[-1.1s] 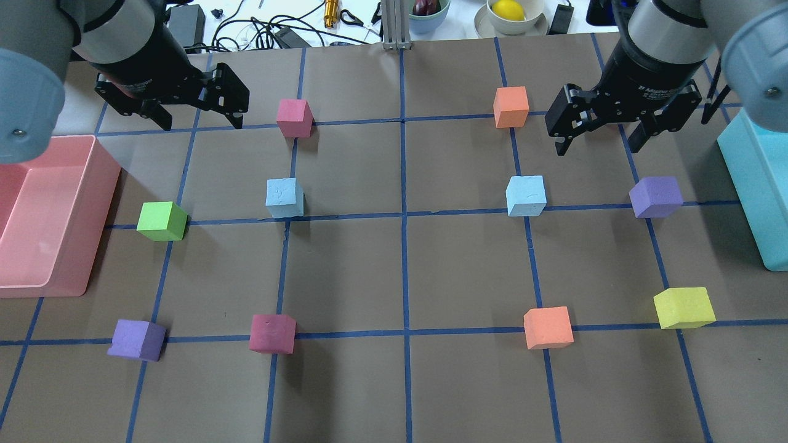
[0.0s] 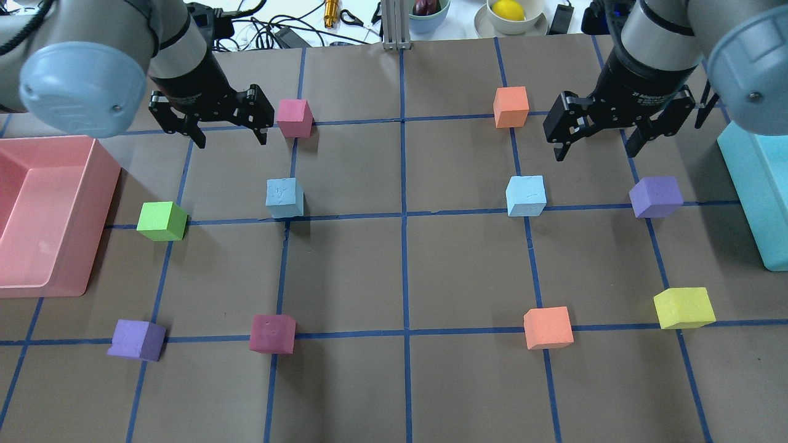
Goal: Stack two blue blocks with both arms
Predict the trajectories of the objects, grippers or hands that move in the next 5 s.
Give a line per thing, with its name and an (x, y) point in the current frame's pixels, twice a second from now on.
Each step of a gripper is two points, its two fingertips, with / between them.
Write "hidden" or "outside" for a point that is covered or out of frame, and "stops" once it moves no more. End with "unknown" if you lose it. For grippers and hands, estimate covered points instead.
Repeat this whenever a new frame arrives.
light blue block: (284, 198) (284, 198) (284, 198) (285, 198) (286, 197) (287, 196) (283, 193) (277, 188) (270, 182) stops
light blue block: (526, 196) (526, 196) (526, 196) (526, 196) (527, 196) (528, 197) (505, 210) (465, 234) (425, 258) (412, 267) (410, 271)
robot's left gripper: (208, 145)/(263, 141) (237, 160)/(285, 156) (255, 183)/(298, 177) (262, 200)/(304, 194) (266, 206)/(307, 201) (274, 205)/(300, 202) (271, 192)/(295, 190) (259, 185)/(282, 184) (256, 186)/(280, 186) (260, 192)/(283, 192) (265, 190)/(288, 189)
robot's right gripper: (559, 157)/(624, 154) (537, 157)/(591, 156) (520, 168)/(567, 168) (512, 180)/(557, 180) (509, 185)/(552, 185) (512, 192)/(545, 192) (501, 185)/(527, 185) (428, 210)/(456, 210) (401, 255)/(429, 254) (396, 266)/(423, 265) (395, 271)/(422, 271)

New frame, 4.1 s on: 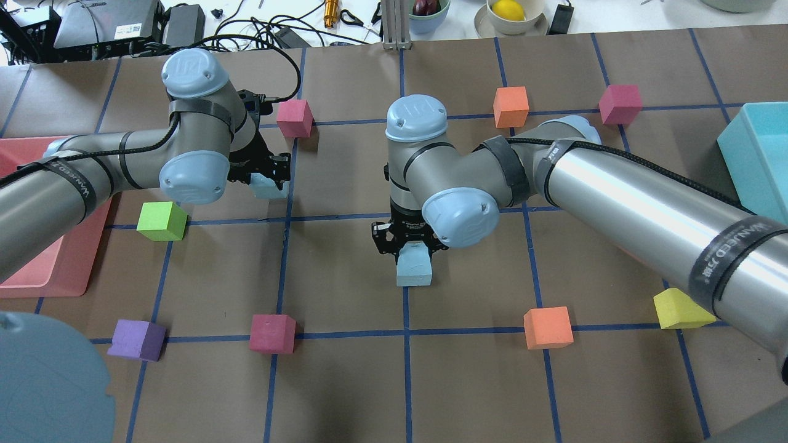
light blue block: (268, 181) (270, 181) (271, 181) (271, 181) (289, 188) (344, 214) (372, 235) (395, 255) (405, 265) (405, 269) (405, 276)
robot's left gripper: (258, 188)/(281, 187) (261, 192)/(284, 191) (265, 189)/(288, 189) (261, 188)/(286, 188) (278, 194)/(303, 194) (331, 219)/(357, 217) (374, 247)/(401, 245) (390, 264)/(417, 262) (392, 268)/(419, 267) (392, 270)/(418, 269) (391, 275)/(418, 274)
robot's right gripper: (400, 261)/(427, 259) (395, 267)/(422, 267) (395, 272)/(422, 272) (385, 265)/(429, 265) (400, 233)/(447, 236) (479, 169)/(530, 169) (520, 138)/(577, 136) (531, 132)/(592, 130) (537, 145)/(601, 142) (529, 143)/(592, 142) (540, 139)/(603, 140)

